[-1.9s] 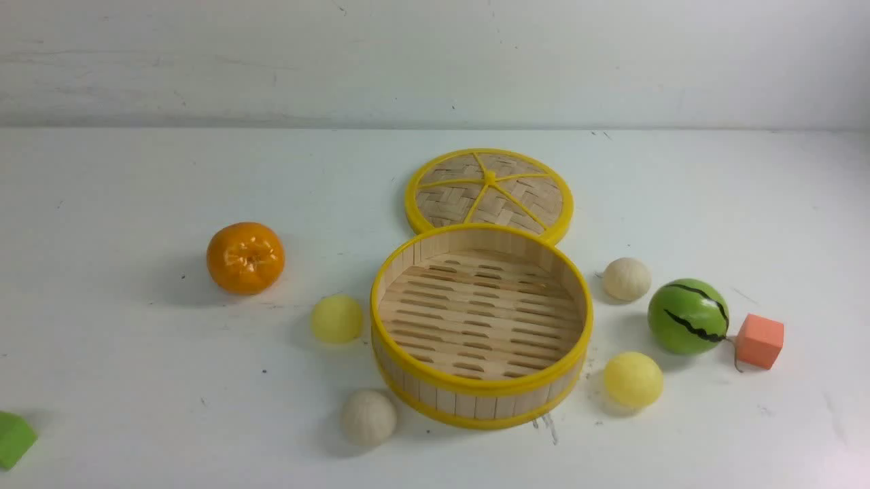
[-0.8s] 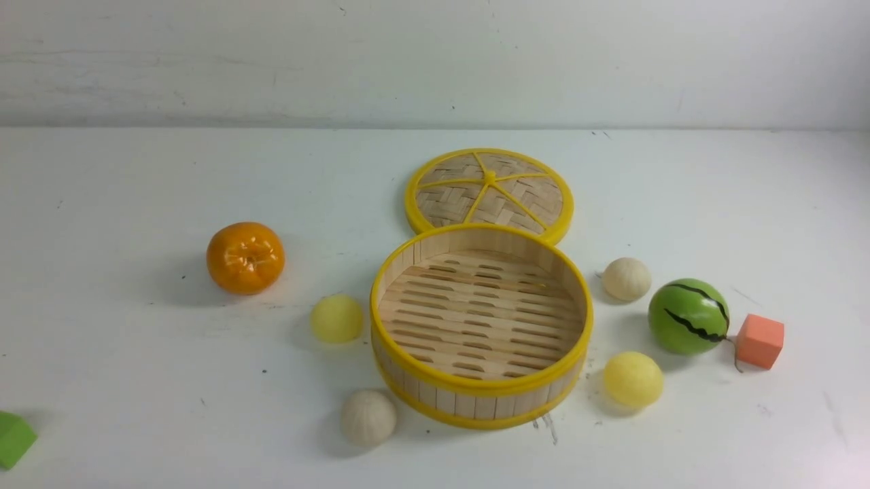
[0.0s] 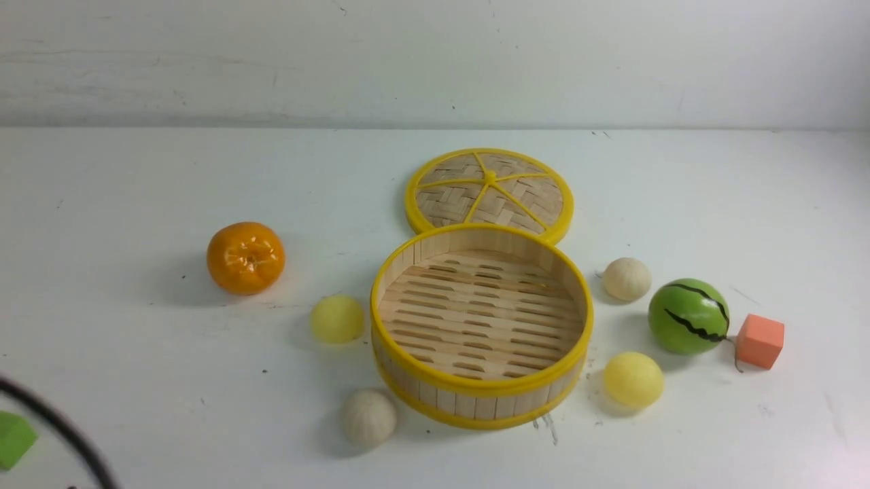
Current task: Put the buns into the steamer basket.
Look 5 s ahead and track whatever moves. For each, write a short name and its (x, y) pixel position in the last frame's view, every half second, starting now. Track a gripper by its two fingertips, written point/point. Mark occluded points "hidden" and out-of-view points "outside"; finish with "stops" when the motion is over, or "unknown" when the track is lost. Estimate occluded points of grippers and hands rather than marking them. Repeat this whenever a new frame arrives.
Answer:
white bun: (368, 417) (368, 417) (368, 417) (367, 418) (366, 419) (360, 424) (411, 363) (443, 349) stops
robot's left gripper: outside (282, 445)/(282, 445) (374, 404)/(381, 407) (353, 390)/(380, 402) (367, 391)/(392, 403) (369, 409)/(377, 413) (419, 323)/(419, 323) (442, 337)/(454, 345) (320, 254)/(338, 260) (322, 299)/(344, 305) (334, 312)/(351, 317)

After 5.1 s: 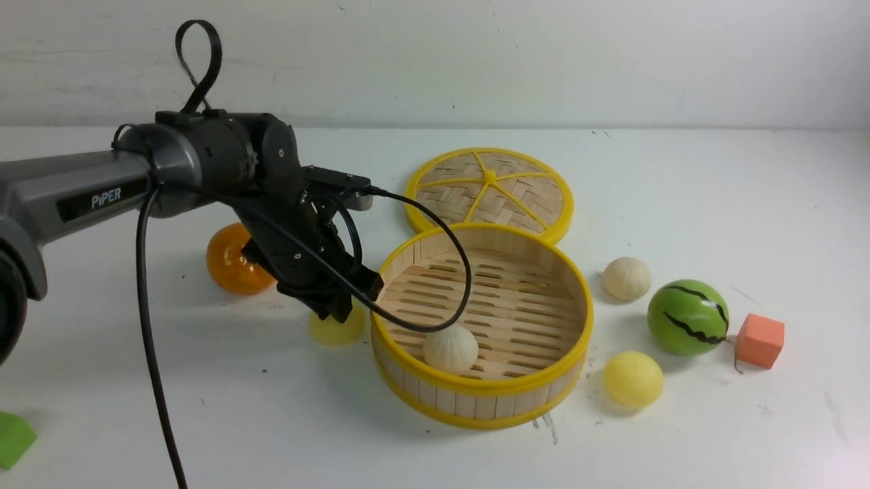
yellow bun: (337, 321) (340, 259) (386, 279) (432, 299) stops
yellow bun: (632, 379) (632, 379) (632, 379) (632, 379) (632, 379) (632, 379) (632, 379) (632, 379) (633, 380) (632, 380) (629, 351)
robot's left gripper: (335, 312)/(347, 317) (343, 248)/(343, 248) (430, 289)/(436, 292) (374, 194)/(376, 194) (172, 415)/(172, 415) outside outside outside stops
robot's right gripper: outside outside outside outside outside outside outside (735, 389)/(752, 390) (650, 368)/(668, 366) (622, 360)/(649, 356) (637, 359)/(638, 359)

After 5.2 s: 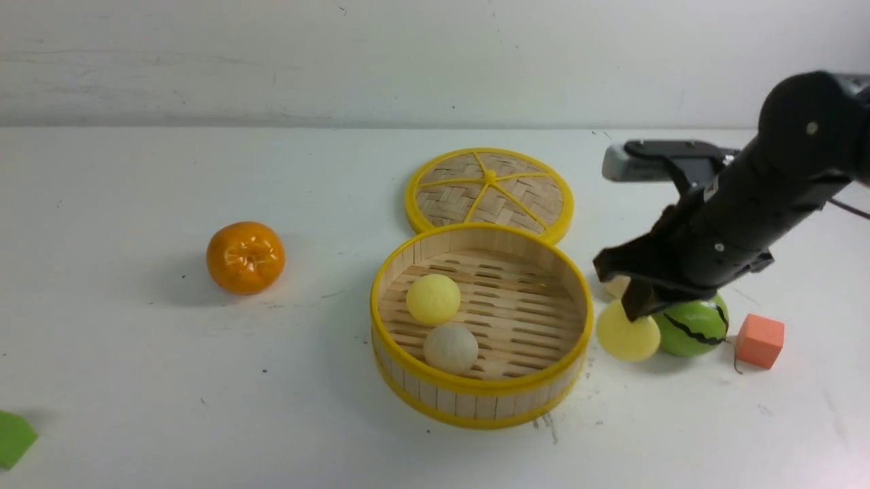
yellow bun: (628, 331) (526, 337) stops
white bun: (625, 278) (625, 278) (625, 278) (625, 278) (626, 280) (596, 280) (521, 276) (489, 278) stops
robot's right gripper: (623, 307)/(625, 307) (521, 314)/(528, 314) (554, 238)/(601, 234) (629, 253)/(651, 255) (618, 263)/(643, 265) (629, 267)/(633, 267) (520, 223)/(523, 223) (475, 264)/(511, 265) (668, 283)/(677, 282) (834, 393)/(834, 393) outside

